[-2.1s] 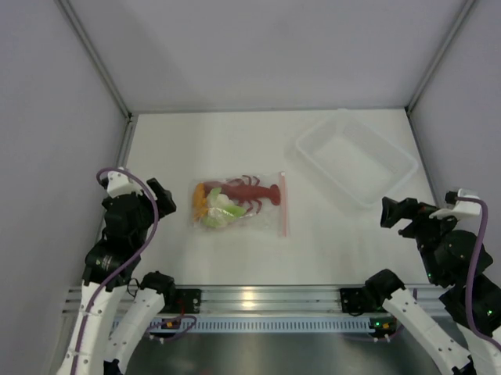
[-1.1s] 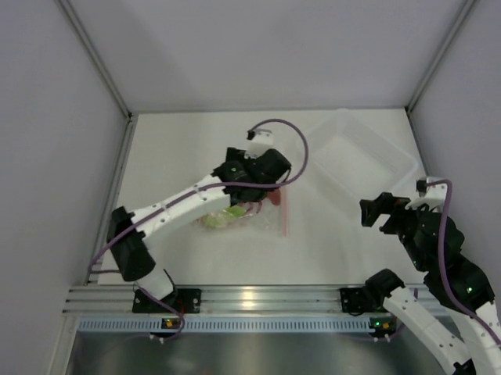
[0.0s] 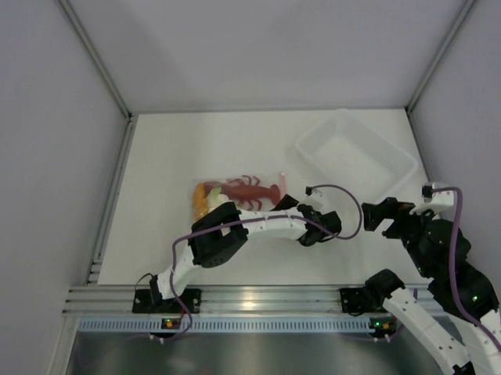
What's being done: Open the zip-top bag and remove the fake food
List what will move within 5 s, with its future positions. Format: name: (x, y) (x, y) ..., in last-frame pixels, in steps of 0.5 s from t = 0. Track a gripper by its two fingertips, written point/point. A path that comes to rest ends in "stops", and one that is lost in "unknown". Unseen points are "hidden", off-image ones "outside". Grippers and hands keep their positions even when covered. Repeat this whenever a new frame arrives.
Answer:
clear zip-top bag: (240, 204) (239, 203) (237, 194) (254, 205) (273, 244) (261, 264) (263, 267) (264, 271) (263, 274) (260, 273) (274, 266)
red toy lobster: (241, 193) (241, 192) (239, 184) (258, 204) (283, 236) (271, 260) (273, 263) (276, 268) (276, 270) (272, 268) (284, 263)
white and green toy cauliflower: (222, 209) (221, 210) (223, 211) (245, 227) (253, 265) (239, 282) (240, 283) (241, 287) (239, 292) (237, 290) (252, 280)
orange toy food piece: (200, 202) (201, 203) (206, 211) (240, 236) (251, 275) (235, 292) (237, 293) (238, 297) (234, 301) (233, 298) (250, 290)
robot's left gripper: (268, 213)/(285, 223) (271, 219)/(271, 219) (260, 187)/(260, 187) (257, 192)/(257, 192) (260, 233)/(260, 233) (253, 255)/(253, 255) (252, 261)/(252, 261) stops
robot's right gripper: (364, 203)/(395, 205) (364, 203)/(394, 205) (357, 204)/(387, 204) (337, 210)/(362, 201) (326, 229)/(343, 206) (328, 240)/(332, 225) (331, 238)/(334, 227) (330, 241)/(331, 237) (329, 243)/(330, 235) (325, 242)/(326, 235) (327, 240)/(327, 240)

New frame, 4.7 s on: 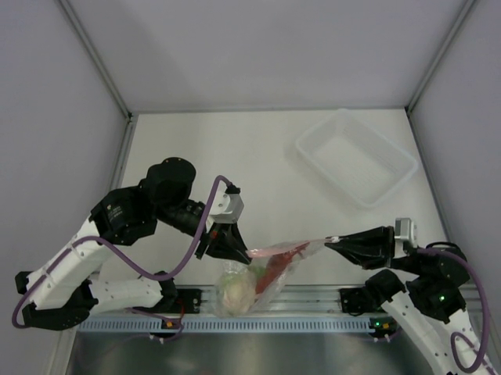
clear zip-top bag: (261, 274) (285, 258) (295, 241) (295, 240) (296, 243) (297, 244) (297, 243) (303, 240) (310, 231) (308, 227) (302, 233)
red toy lobster: (274, 270) (292, 257) (299, 243) (301, 246) (303, 252) (303, 251) (304, 250) (309, 246) (316, 236) (314, 234) (307, 241)
white and green toy cauliflower: (237, 291) (265, 269) (280, 253) (287, 254) (291, 258) (292, 257) (293, 255) (297, 252) (302, 241) (298, 237) (293, 245)
orange toy food piece: (233, 300) (265, 280) (282, 268) (287, 271) (290, 275) (291, 276) (293, 274) (299, 272) (306, 260) (303, 255) (299, 263)
robot's left gripper: (250, 261)/(250, 261) (255, 243)/(255, 249) (266, 201)/(279, 224) (308, 185)/(310, 218) (325, 199)/(319, 224) (327, 211)/(324, 223) (325, 216)/(324, 217) (287, 203)/(287, 204) (260, 194)/(261, 195) (249, 192)/(249, 193) (252, 210)/(253, 212)
robot's right gripper: (326, 241)/(327, 238) (328, 231)/(328, 231) (316, 206)/(316, 206) (314, 211)/(314, 211) (317, 221)/(317, 221) (318, 220)/(318, 220) (319, 218)/(319, 218) (327, 212)/(327, 212) (338, 206)/(338, 206) (347, 205)/(347, 205) (332, 212)/(332, 212)

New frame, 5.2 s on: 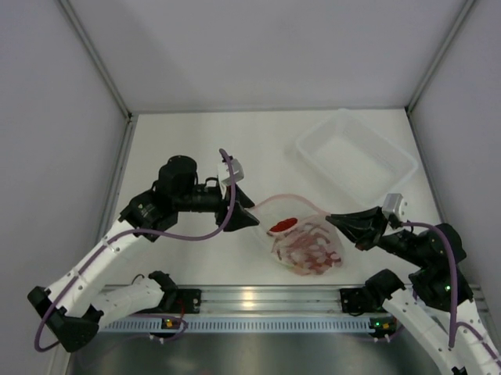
clear zip-top bag: (300, 235) (302, 237) (304, 241) (304, 243) (304, 245) (304, 245) (303, 243) (290, 212) (268, 177) (259, 171) (280, 183)
red toy lobster: (303, 243) (304, 245) (305, 247) (305, 249) (304, 249) (304, 250) (303, 249) (294, 225) (273, 185) (264, 173) (284, 184)
white and green toy cauliflower: (296, 248) (304, 255) (306, 258) (306, 260) (306, 261) (306, 261) (305, 259) (288, 229) (260, 189) (248, 188) (260, 185)
orange toy food piece: (301, 264) (304, 273) (305, 278) (305, 280) (305, 281) (305, 281) (304, 279) (287, 239) (256, 193) (243, 191) (250, 178)
robot's left gripper: (254, 206)/(259, 221) (269, 189)/(273, 205) (277, 180)/(283, 196) (287, 174)/(291, 193) (298, 189)/(297, 206) (304, 193)/(301, 208) (303, 199)/(303, 199) (286, 170)/(286, 170) (253, 142)/(253, 142) (261, 157)/(261, 157) (285, 165)/(285, 165)
robot's right gripper: (327, 215)/(327, 215) (326, 218)/(326, 218) (325, 221)/(325, 221) (323, 226)/(323, 226) (323, 227)/(323, 227) (323, 227)/(323, 227) (324, 224)/(324, 224) (323, 223)/(332, 203) (320, 199)/(339, 184) (309, 190)/(320, 192) (312, 179)/(320, 180)

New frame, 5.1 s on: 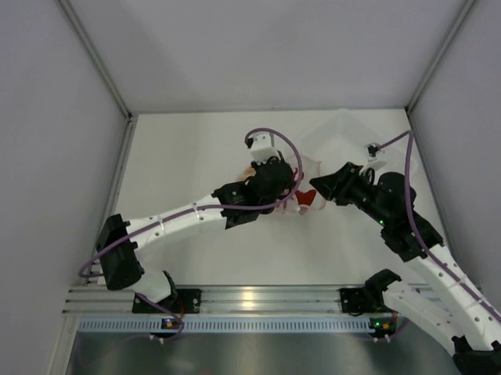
clear zip-top bag: (283, 184) (282, 184) (280, 184) (280, 187) (279, 186) (274, 184) (269, 183) (262, 181) (257, 180) (255, 180) (252, 178)
red toy lobster: (287, 185) (287, 185) (285, 186) (285, 188) (284, 188) (283, 185) (283, 182) (287, 185) (292, 192) (302, 194) (322, 183)
white and green toy cauliflower: (262, 184) (259, 184) (256, 184) (255, 187) (253, 187) (253, 187) (252, 188) (250, 187) (247, 184) (246, 180) (245, 176)
orange toy food piece: (250, 177) (247, 176) (244, 176) (243, 178) (241, 178) (240, 179) (239, 182) (237, 183) (235, 183) (233, 181) (230, 180)
robot's left gripper: (287, 165)/(287, 165) (294, 165)/(294, 165) (293, 167)/(293, 167) (296, 169)/(296, 169) (296, 173)/(296, 173) (285, 173)/(285, 173) (276, 175)/(276, 175) (265, 176)/(265, 176) (254, 173)/(254, 173) (245, 168)/(245, 168) (239, 167)/(239, 167)
robot's right gripper: (311, 180)/(318, 181) (309, 198)/(316, 200) (307, 196)/(315, 199) (303, 198)/(312, 203) (300, 194)/(301, 195) (300, 190)/(301, 190) (303, 184)/(303, 184) (310, 188)/(311, 188) (322, 194)/(323, 194) (333, 207)/(334, 207) (360, 198)/(361, 197)

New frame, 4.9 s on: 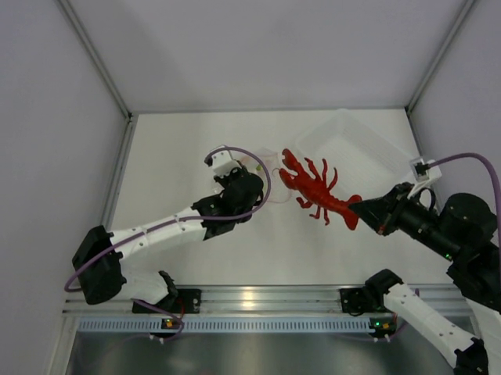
clear zip-top bag: (254, 178) (243, 180) (238, 186) (239, 186) (240, 187) (247, 187) (257, 184) (272, 184) (285, 181) (277, 183) (279, 185)
red toy lobster: (315, 191) (347, 153) (346, 139) (345, 155) (349, 160) (353, 166) stops
white and green toy cauliflower: (246, 176) (242, 179) (238, 185) (239, 185) (239, 185) (240, 186) (247, 191) (260, 195) (278, 196) (279, 198) (282, 200)
orange toy food piece: (231, 180) (225, 183) (222, 187) (222, 187) (223, 188) (226, 190) (231, 194) (243, 195) (261, 194) (261, 195) (263, 199)
robot's left gripper: (242, 167)/(242, 167) (226, 168)/(226, 168) (227, 169)/(227, 169) (230, 171)/(230, 171) (232, 171)/(232, 171) (239, 169)/(239, 169) (256, 162)/(256, 162) (286, 161)/(286, 161) (294, 151)/(294, 151) (257, 158)/(257, 158) (262, 165)/(262, 165)
robot's right gripper: (351, 203)/(352, 202) (373, 171)/(373, 171) (368, 142)/(369, 142) (372, 159)/(373, 160) (373, 166)/(377, 173) (381, 160)/(399, 180) (347, 155)/(371, 163) (315, 175)/(325, 173) (301, 170)/(311, 169) (287, 174)/(295, 172) (271, 182)/(281, 179)

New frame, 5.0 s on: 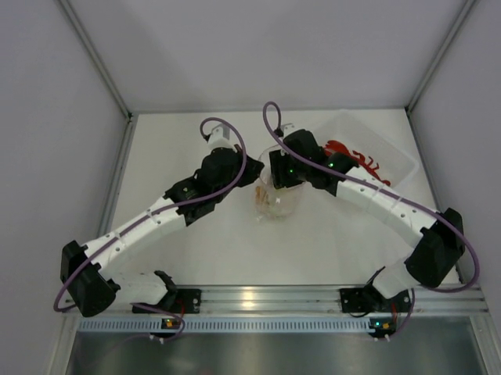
clear zip-top bag: (279, 185) (280, 190) (282, 193) (283, 195) (285, 198) (282, 198) (280, 198) (279, 198) (278, 197) (281, 196) (287, 197)
orange toy food piece: (263, 199) (267, 203) (269, 206) (269, 207) (271, 209) (268, 209) (267, 208) (266, 207) (264, 205) (267, 202) (269, 197)
robot's left gripper: (262, 165)/(262, 165) (263, 168)/(263, 168) (264, 173)/(264, 173) (261, 173)/(261, 173) (271, 174)/(271, 174) (270, 174)/(270, 174) (273, 176)/(273, 176) (270, 174)/(270, 174) (269, 173)/(269, 173) (274, 171)/(274, 171) (284, 178)/(284, 178)
robot's right gripper: (271, 182)/(281, 179) (272, 188)/(286, 184) (278, 192)/(293, 183) (286, 198)/(299, 190) (292, 206)/(306, 197) (298, 204)/(307, 199) (292, 202)/(308, 192) (295, 202)/(302, 197) (298, 201)/(298, 201) (296, 196)/(297, 196) (293, 186)/(293, 186)

